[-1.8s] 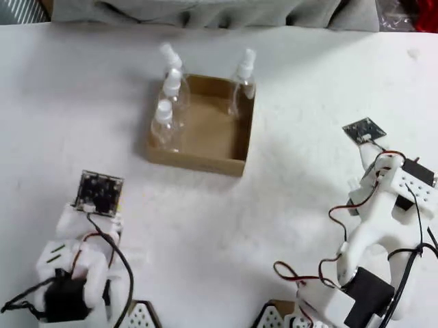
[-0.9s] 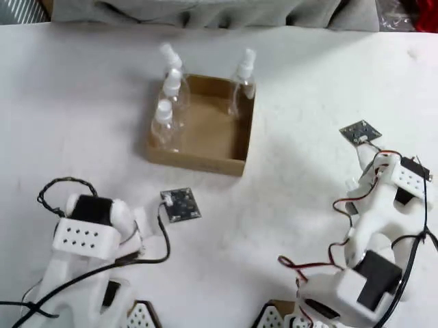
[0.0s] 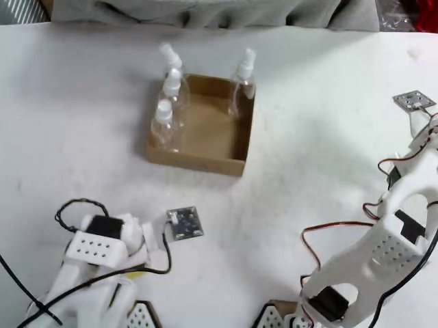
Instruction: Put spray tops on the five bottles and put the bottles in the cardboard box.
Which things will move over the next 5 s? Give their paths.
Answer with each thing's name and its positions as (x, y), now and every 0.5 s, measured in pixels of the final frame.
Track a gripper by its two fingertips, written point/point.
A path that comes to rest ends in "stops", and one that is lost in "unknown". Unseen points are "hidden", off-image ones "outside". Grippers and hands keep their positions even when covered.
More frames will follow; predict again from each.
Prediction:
clear plastic bottle: (405, 216) (405, 216) (405, 216) (406, 215) (408, 210) (403, 202) hidden (293, 164) (237, 160) (230, 170) (224, 178)
white spray top with tube: hidden hidden hidden hidden hidden hidden hidden hidden (125, 154) (134, 126) (144, 106)
left gripper: (123, 249)/(129, 275) (127, 247)/(133, 269) (129, 245)/(134, 260) (123, 243)/(127, 249) (121, 225)/(126, 231) (143, 182)/(150, 184) (142, 175)/(150, 176) (118, 143)/(125, 138) (88, 121)/(94, 115) (97, 80)/(104, 75) (108, 48)/(116, 43)
right gripper: (396, 215)/(426, 199) (397, 217)/(427, 200) (397, 217)/(428, 201) (397, 217)/(426, 201) (394, 216)/(421, 202) (389, 204)/(417, 192) (349, 189)/(378, 176) (276, 168)/(307, 153) (220, 160)/(251, 146) (211, 170)/(242, 152) (204, 178)/(234, 157)

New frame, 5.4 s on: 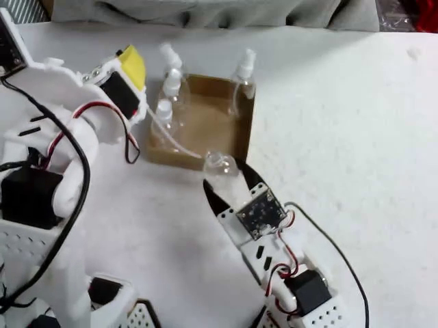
clear plastic bottle: (224, 178) (214, 186) (216, 189) (216, 189) (216, 190) (217, 190) (217, 190) (216, 191) (239, 171) (256, 151) (242, 143)
white spray top with tube: (151, 113) (151, 113) (151, 121) (159, 127) (173, 141) (193, 163) (200, 169) (205, 170) (235, 143) (262, 119) (263, 115)
left gripper: (123, 50)/(131, 45) (123, 50)/(131, 45) (125, 61)/(132, 56) (134, 69)/(141, 64) (152, 87)/(159, 82) (178, 115)/(186, 111) (182, 126)/(199, 120) (180, 132)/(210, 125) (173, 146)/(195, 143) (178, 162)/(190, 161) (215, 179)/(219, 182)
right gripper: (204, 179)/(234, 157) (194, 189)/(223, 165) (196, 195)/(224, 171) (196, 195)/(224, 171) (196, 195)/(224, 171) (196, 195)/(224, 171) (196, 195)/(224, 171) (196, 195)/(224, 171) (217, 166)/(251, 149) (235, 140)/(274, 129) (228, 132)/(269, 124)

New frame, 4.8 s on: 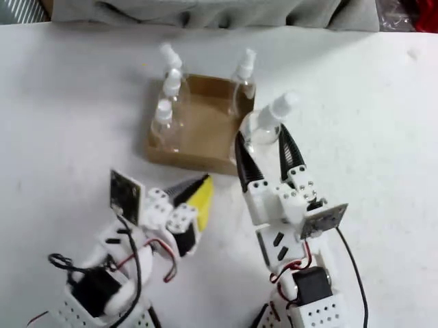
clear plastic bottle: (254, 141) (224, 146) (214, 152) (214, 152) (221, 148) (227, 143) (231, 133) (233, 126) (231, 124) (230, 126) (229, 127)
white spray top with tube: (274, 115) (247, 114) (235, 115) (233, 113) (238, 110) (242, 104) (245, 93) (245, 88) (241, 90) (239, 93) (237, 96)
left gripper: (207, 174)/(211, 176) (227, 187)/(231, 192) (226, 188)/(231, 193) (223, 191)/(228, 196) (219, 196)/(223, 199) (204, 197)/(207, 200) (143, 184)/(149, 186) (107, 176)/(114, 177) stops
right gripper: (239, 131)/(281, 123) (212, 135)/(251, 126) (200, 142)/(238, 133) (199, 142)/(237, 133) (205, 137)/(244, 128) (211, 130)/(249, 123) (216, 119)/(251, 114) (218, 112)/(252, 108) (216, 113)/(250, 108) (215, 114)/(248, 109) (214, 116)/(245, 110)

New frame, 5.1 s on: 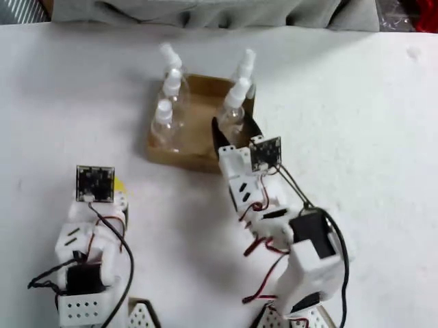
left gripper: (107, 175)/(114, 176) (107, 175)/(114, 175) (108, 175)/(114, 176) (108, 178)/(115, 178) (109, 179)/(115, 180) (109, 181)/(115, 182) stops

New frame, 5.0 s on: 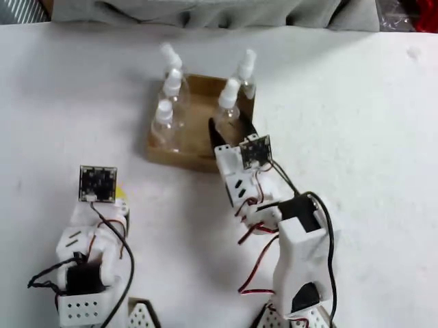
clear plastic bottle: (226, 126) (229, 126) (231, 128) (232, 132) stops
white spray top with tube: (228, 97) (231, 96) (235, 100) (237, 104) stops
left gripper: (109, 184)/(115, 184) (109, 184)/(115, 184) (109, 184)/(115, 185) (109, 184)/(115, 185) (109, 184)/(115, 185) (109, 184)/(115, 185) (109, 184)/(115, 185) (111, 185)/(117, 186) (116, 197)/(122, 198) (123, 216)/(129, 218) (123, 216)/(129, 218)
right gripper: (211, 117)/(240, 111) (213, 117)/(244, 111) (214, 118)/(248, 111) (214, 121)/(254, 112) (217, 123)/(265, 112) (228, 128)/(264, 119) (257, 137)/(268, 134) (290, 163)/(298, 164) (299, 200)/(307, 201) (301, 226)/(309, 227) (301, 226)/(309, 227)

